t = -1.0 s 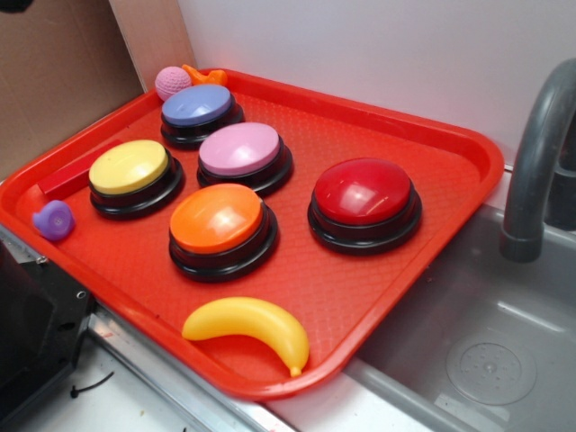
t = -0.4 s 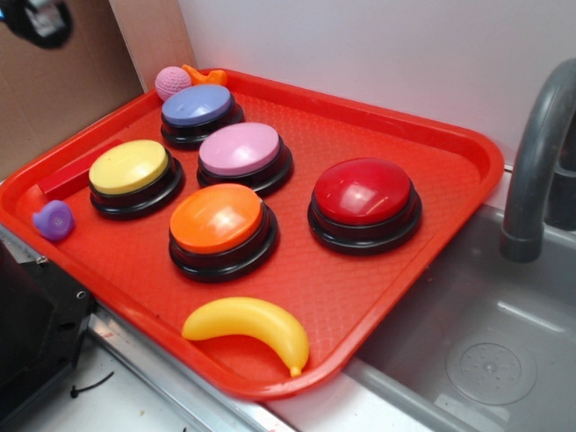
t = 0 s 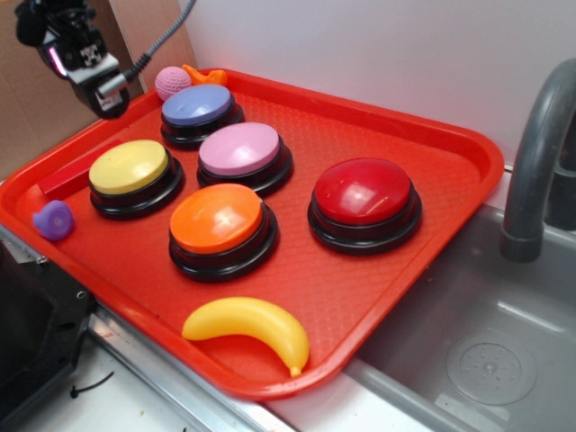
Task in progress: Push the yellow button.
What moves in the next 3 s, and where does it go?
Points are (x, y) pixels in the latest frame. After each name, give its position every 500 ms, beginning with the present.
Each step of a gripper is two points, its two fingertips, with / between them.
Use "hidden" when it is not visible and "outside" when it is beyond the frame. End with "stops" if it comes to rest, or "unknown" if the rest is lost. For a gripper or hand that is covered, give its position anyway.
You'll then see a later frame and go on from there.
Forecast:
robot's right gripper: (80, 73)/(116, 101) (100, 127)/(134, 155) (109, 152)/(140, 180) (111, 156)/(141, 184) (101, 133)/(133, 158) (90, 111)/(122, 136) (80, 92)/(112, 118)

